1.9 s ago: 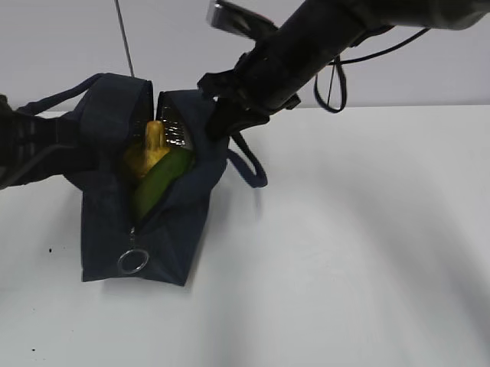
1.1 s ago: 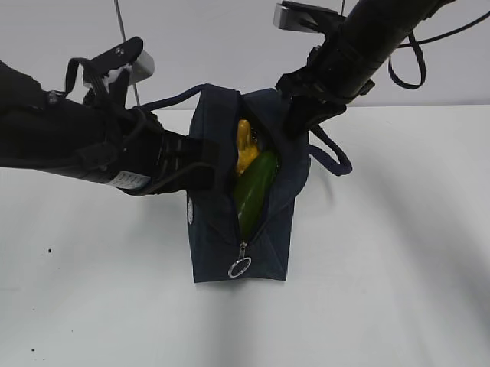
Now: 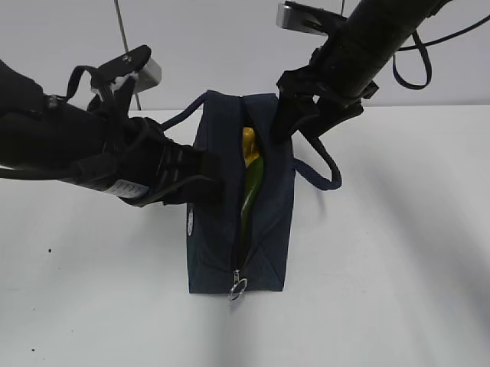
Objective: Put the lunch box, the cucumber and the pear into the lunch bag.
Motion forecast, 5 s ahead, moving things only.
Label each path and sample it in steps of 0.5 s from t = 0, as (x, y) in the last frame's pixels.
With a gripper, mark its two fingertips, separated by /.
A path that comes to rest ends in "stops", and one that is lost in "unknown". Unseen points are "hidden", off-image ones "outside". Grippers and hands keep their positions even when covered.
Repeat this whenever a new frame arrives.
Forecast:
robot's left gripper: (208, 193)/(223, 192) (195, 203)/(219, 208) (196, 219)/(219, 226) (205, 234)/(213, 237) (208, 235)/(209, 236) (208, 235)/(209, 235) (208, 235)/(209, 235) (209, 235)/(209, 235) (209, 235)/(209, 235) (211, 233)/(212, 233) (212, 232)/(212, 232)
robot's right gripper: (276, 138)/(304, 136) (282, 117)/(311, 115) (316, 118)/(349, 113) (334, 221)/(356, 201) (300, 279)/(311, 241) (286, 252)/(300, 222) (286, 295)/(295, 258) (264, 308)/(273, 275) (256, 319)/(264, 288) (247, 305)/(256, 278) (227, 320)/(238, 291)

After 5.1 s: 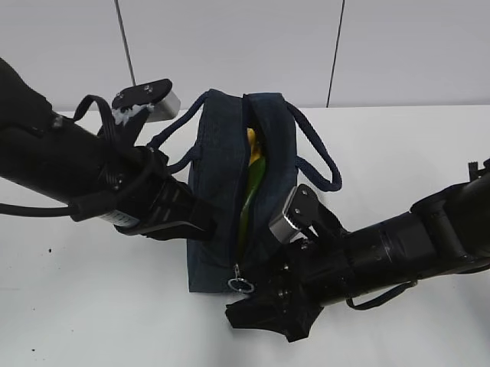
yellow pear: (251, 156) (251, 156) (251, 156) (250, 156) (250, 156) (249, 155) (248, 156) (244, 156) (240, 155) (240, 154) hidden
robot's left gripper: (212, 232)/(212, 232) (212, 232)/(212, 232) (212, 232)/(212, 232) (211, 232)/(213, 232) (203, 228)/(222, 233) (188, 241)/(208, 252) (185, 235)/(205, 247) (192, 243)/(212, 253) (199, 245)/(204, 247) (200, 247)/(200, 247) (194, 255)/(194, 255)
robot's right gripper: (229, 319)/(241, 290) (230, 303)/(238, 284) (233, 291)/(233, 291) (225, 304)/(225, 304) (222, 288)/(222, 288) (227, 286)/(227, 285) (226, 265)/(226, 265) (217, 246)/(217, 245) (226, 204)/(226, 204) (223, 181)/(223, 181) (223, 141)/(223, 141)

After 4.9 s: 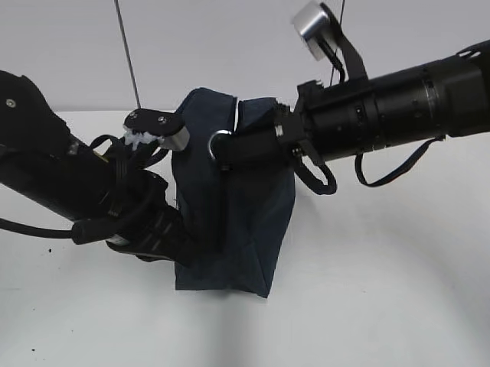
dark blue lunch bag: (234, 192) (235, 193) (236, 194) (236, 195) (236, 196) (236, 199) (234, 202) stops
robot's left gripper: (195, 253)/(195, 253) (193, 258)/(193, 258) (189, 266)/(189, 266) (187, 271)/(187, 271) (186, 273)/(186, 273) (175, 257)/(186, 266) (163, 117)/(192, 124) (191, 72)/(219, 74) (203, 101)/(225, 100) (212, 109)/(214, 109) (210, 104)/(212, 104)
robot's right gripper: (220, 153)/(220, 153) (241, 123)/(242, 123) (233, 107)/(233, 107) (245, 78)/(245, 78) (251, 84)/(251, 84) (248, 86)/(248, 86) (245, 85)/(245, 85) (242, 79)/(242, 79) (242, 79)/(242, 79) (242, 79)/(242, 80) (248, 80)/(248, 80)

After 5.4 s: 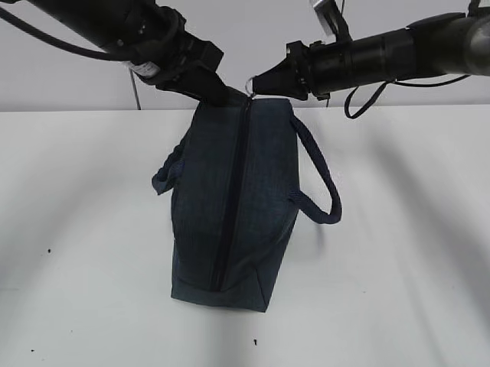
dark blue lunch bag: (234, 197) (223, 183) (228, 186) (232, 185) (224, 187) (218, 188) stops
robot's left gripper: (225, 97)/(227, 97) (238, 73)/(240, 73) (242, 77)/(243, 76) (252, 85)/(254, 84) (218, 86)/(235, 81) (146, 53)/(166, 55) outside outside outside stops
robot's right gripper: (259, 87)/(259, 87) (263, 100)/(263, 100) (267, 100)/(267, 101) (290, 93)/(301, 95) (303, 68)/(318, 73) (336, 23)/(355, 28) outside outside stops

